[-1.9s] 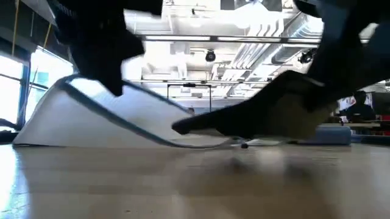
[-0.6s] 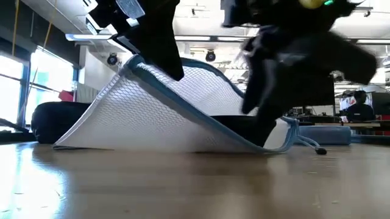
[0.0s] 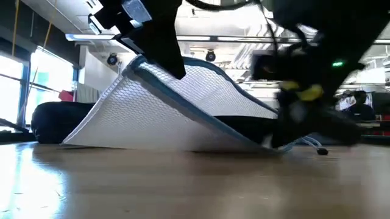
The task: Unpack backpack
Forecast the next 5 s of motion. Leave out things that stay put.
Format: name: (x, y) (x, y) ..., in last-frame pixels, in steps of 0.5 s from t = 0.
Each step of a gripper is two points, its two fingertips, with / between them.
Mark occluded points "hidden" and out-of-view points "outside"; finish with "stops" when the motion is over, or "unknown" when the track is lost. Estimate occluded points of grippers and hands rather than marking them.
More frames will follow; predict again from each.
white mesh pouch with blue zipper: (177, 111) (179, 111) (168, 112) (144, 114) (147, 115) (149, 116) (151, 117) (153, 116) (161, 112) (165, 109) (164, 109)
small black rounded case: (224, 132) (174, 134) (167, 134) (152, 135) (153, 136) (154, 136) (155, 136) (157, 136) (170, 136) (178, 135) (178, 135)
translucent white plastic packet: hidden hidden hidden (266, 141) (266, 141) (266, 141) (274, 138) (300, 96) (266, 88) hidden hidden
left gripper: (181, 78)/(175, 74) (181, 78)/(175, 73) (179, 77)/(173, 73) (178, 75)/(172, 71) (175, 80)/(169, 76) (174, 85)/(168, 81) (174, 87)/(167, 83) (178, 83)/(171, 79) (189, 69)/(183, 66) (195, 62)/(189, 60) (194, 63)/(188, 60)
right gripper: (263, 135)/(274, 147) (226, 120)/(230, 126) (199, 113)/(205, 122) (213, 60)/(217, 66) (277, 78)/(283, 81) (270, 121)/(277, 128) (264, 133)/(270, 140) (297, 76)/(300, 82) (257, 65)/(261, 71) (211, 93)/(217, 99) (208, 99)/(216, 108)

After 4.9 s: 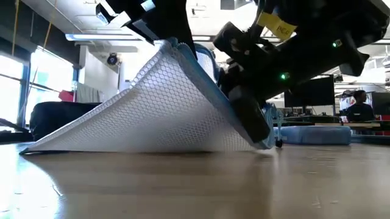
white mesh pouch with blue zipper: (163, 108) (168, 109) (171, 110) (173, 111) (174, 111) (175, 112) (174, 111) (172, 109) (157, 109) (134, 111) (133, 113)
small black rounded case: (178, 135) (178, 135) (181, 135) (182, 135) (184, 135) (185, 135) (185, 135) (182, 135) (169, 136) (149, 137) (148, 138)
blue plastic case: (311, 135) (311, 135) (311, 135) (314, 135) (318, 135) (321, 135) stops
left gripper: (196, 63)/(189, 60) (189, 63)/(182, 60) (188, 68)/(181, 64) (189, 70)/(182, 67) (190, 72)/(183, 69) (191, 74)/(185, 70) (192, 71)/(185, 68) (192, 65)/(185, 61) (189, 59)/(183, 57) (185, 55)/(178, 54) (181, 60)/(174, 58)
right gripper: (204, 106)/(210, 114) (225, 68)/(238, 85) (254, 85)/(262, 89) (269, 98)/(276, 98) (275, 108)/(282, 110) (282, 119)/(289, 123) (261, 113)/(268, 120) (222, 98)/(229, 107) (207, 88)/(213, 97) (208, 82)/(213, 89) (219, 122)/(230, 130)

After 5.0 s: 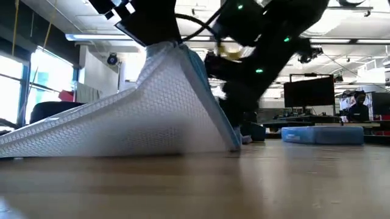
white mesh pouch with blue zipper: (133, 113) (125, 111) (125, 111) (125, 111) (125, 111) (125, 111) (125, 111) (125, 111) (116, 106) (100, 101) (91, 100)
small black rounded case: (148, 138) (137, 139) (137, 139) (137, 139) (137, 139) (137, 139) (137, 139) (137, 139) (127, 138) (109, 138) (97, 139)
small pink packet: (243, 139) (243, 139) (243, 139) (243, 139) (243, 139) (241, 138) (260, 120) (243, 26) (191, 55) hidden hidden
left gripper: (181, 60)/(174, 58) (179, 54)/(172, 53) (180, 54)/(173, 52) (180, 54)/(174, 52) (182, 54)/(175, 53) (182, 54)/(175, 53) (182, 54)/(175, 53) (182, 54)/(175, 53) (160, 44)/(154, 43) (145, 39)/(139, 37) (149, 49)/(142, 45)
right gripper: (219, 122)/(230, 130) (206, 104)/(213, 110) (243, 118)/(252, 121) (247, 130)/(257, 140) (238, 137)/(246, 144) (236, 137)/(241, 142) (258, 106)/(264, 111) (250, 5)/(259, 12) (199, 44)/(203, 51) (166, 91)/(176, 105) (203, 94)/(224, 97)

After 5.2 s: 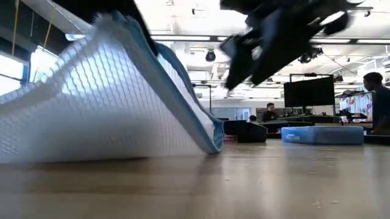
white mesh pouch with blue zipper: (91, 102) (104, 125) stops
flat black box: (239, 131) (239, 131) (239, 131) (240, 131) (241, 131) (244, 132) (247, 134) (250, 135) stops
left gripper: (156, 56)/(149, 52) (179, 16)/(173, 13) (196, 86)/(189, 82) (203, 106)/(195, 102) (210, 125)/(202, 123) (213, 133)/(204, 131) (213, 134)/(204, 132) (216, 134)/(207, 132) (223, 129)/(212, 126) (219, 99)/(206, 93) (177, 30)/(172, 28)
right gripper: (228, 89)/(254, 85) (278, 80)/(286, 83) (264, 86)/(270, 89) (259, 102)/(266, 105) (253, 118)/(261, 121) (252, 125)/(261, 129) (255, 128)/(264, 130) (258, 129)/(267, 131) (260, 127)/(269, 127) (252, 113)/(258, 112) (222, 86)/(228, 91)

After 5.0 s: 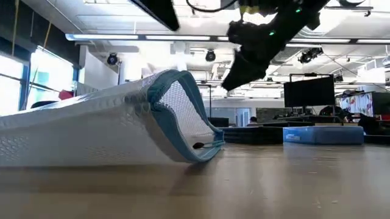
white mesh pouch with blue zipper: (104, 125) (104, 125) (102, 123) (102, 124) (102, 124) (102, 124) (102, 125) (99, 124) (92, 119) (85, 109) (101, 103)
small black rounded case: hidden hidden hidden hidden hidden hidden hidden hidden hidden (96, 134) (111, 133)
red and white playing card box: hidden hidden hidden hidden hidden hidden hidden (193, 108) (175, 105) (157, 96) (142, 102)
left gripper: (177, 30)/(172, 28) outside (134, 9)/(130, 7) (134, 9)/(130, 7) (135, 10)/(130, 8) (135, 10)/(130, 8) (134, 11)/(130, 9) (134, 11)/(130, 9) outside outside outside
right gripper: (222, 86)/(228, 91) (199, 113)/(208, 119) (194, 133)/(211, 135) (193, 132)/(207, 135) (192, 132)/(204, 134) (192, 124)/(203, 127) (194, 111)/(204, 114) (189, 101)/(196, 105) (175, 96)/(172, 101) (161, 84)/(150, 89) (143, 63)/(132, 69)

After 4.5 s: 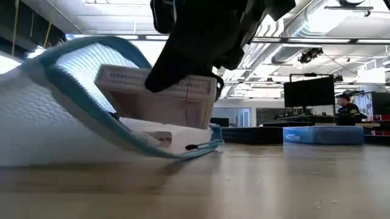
white mesh pouch with blue zipper: (85, 109) (101, 103) (116, 96) (114, 101) (115, 117) (116, 120) stops
small black rounded case: (96, 134) (111, 133) (126, 132) (117, 133) (121, 133) stops
translucent white plastic packet: (134, 139) hidden hidden hidden (169, 140) stops
small pink packet: (157, 139) hidden hidden (195, 139) stops
red and white playing card box: (157, 96) (142, 102) (127, 108) (117, 119) (136, 126) (141, 127) stops
left gripper: outside outside (64, 70)/(40, 74) (50, 62)/(36, 65) (57, 56)/(49, 55) (66, 47)/(59, 46) (41, 17)/(35, 19) (58, 22)/(52, 26) (57, 22)/(51, 26) stops
right gripper: (161, 84)/(150, 89) (143, 63)/(132, 69) (125, 42)/(113, 48) (125, 59)/(137, 75) (195, 62)/(246, 44) (185, 79)/(200, 75) (171, 100)/(183, 106) (174, 122)/(186, 125) (176, 126)/(188, 128) (179, 130)/(189, 131) (178, 125)/(188, 127)

